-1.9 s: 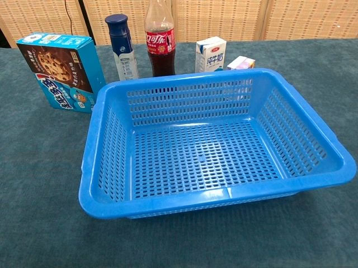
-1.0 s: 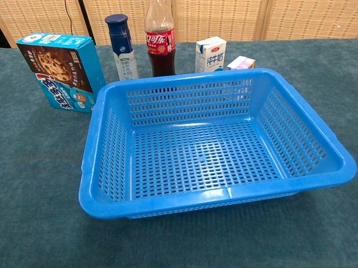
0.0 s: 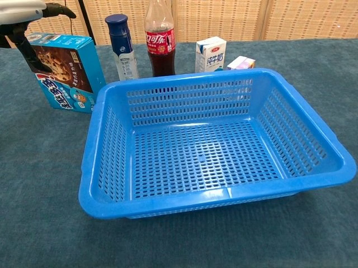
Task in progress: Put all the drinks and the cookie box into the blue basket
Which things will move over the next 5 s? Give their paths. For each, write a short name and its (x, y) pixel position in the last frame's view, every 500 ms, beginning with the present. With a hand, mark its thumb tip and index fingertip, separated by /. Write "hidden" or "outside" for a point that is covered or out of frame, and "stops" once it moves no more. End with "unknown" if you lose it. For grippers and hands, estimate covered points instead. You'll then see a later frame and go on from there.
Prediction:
blue and brown cookie box: (63, 73) (63, 60) (70, 19) (100, 16) (164, 61) (202, 89) (208, 95) (200, 121) (200, 142) (200, 151) (200, 151)
left robot hand: (50, 71)/(74, 16) (60, 71)/(69, 32) outside (100, 18)/(115, 0) (150, 59)/(163, 17) (194, 91)/(202, 35) (199, 96)/(206, 41) (184, 119)/(199, 66) (173, 63)/(203, 19) outside outside

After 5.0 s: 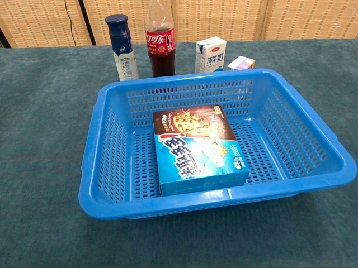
blue and white yogurt bottle: (124, 54) (124, 54) (124, 54) (122, 53) (110, 44) (88, 17) (106, 32) (151, 79) (186, 127) (221, 132) (228, 131)
left robot hand: outside (76, 45)/(69, 4) (119, 64)/(112, 28) (133, 62)/(126, 32) (126, 49)/(118, 30) (105, 17)/(97, 5) (130, 56)/(147, 32) (145, 105)/(196, 79) (149, 144)/(225, 105) (153, 109)/(225, 33) outside

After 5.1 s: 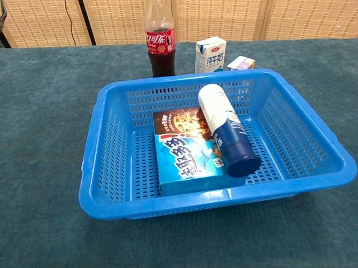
blue and brown cookie box: (200, 151) (200, 151) (200, 151) (200, 151) (200, 151) (200, 151) (200, 151) (200, 151) (201, 150) (209, 149) (209, 149)
Coca-Cola bottle: (161, 40) (161, 40) (161, 40) (162, 40) (163, 13) (156, 17) (142, 60) (146, 96) (145, 125) (149, 152) (152, 151)
left robot hand: outside (126, 35)/(118, 0) (152, 49)/(145, 12) (168, 49)/(162, 20) (171, 16)/(167, 7) outside (133, 91)/(176, 54) (131, 121)/(176, 90) (128, 130)/(174, 92) (111, 83)/(167, 0) (60, 25)/(95, 0)

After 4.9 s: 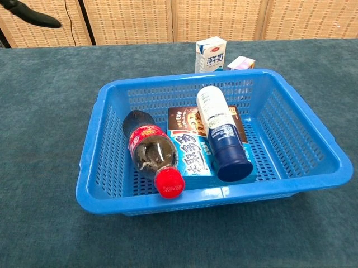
purple drink carton: (239, 79) (239, 79) (239, 79) (239, 79) (241, 78) (245, 56) (264, 26) (281, 62) (276, 84) (265, 95) (257, 108)
right robot hand: outside outside (323, 59)/(289, 14) (287, 69)/(251, 38) (265, 73)/(237, 55) (258, 53)/(244, 37) (283, 19)/(263, 6) (304, 57)/(275, 42) (299, 82)/(266, 68) (282, 73)/(235, 48) (265, 44)/(231, 14)

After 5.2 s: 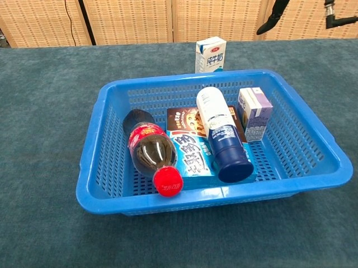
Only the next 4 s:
white milk carton: (210, 63) (210, 63) (210, 63) (205, 56) (203, 31) (238, 28) (287, 84) (300, 129) (281, 146)
right robot hand: (258, 33)/(229, 0) (239, 58)/(208, 19) (222, 61)/(201, 31) (208, 48)/(200, 33) (210, 19)/(201, 11) (253, 16)/(232, 0) (313, 74)/(274, 60) (336, 125)/(284, 105) (340, 115)/(271, 53)

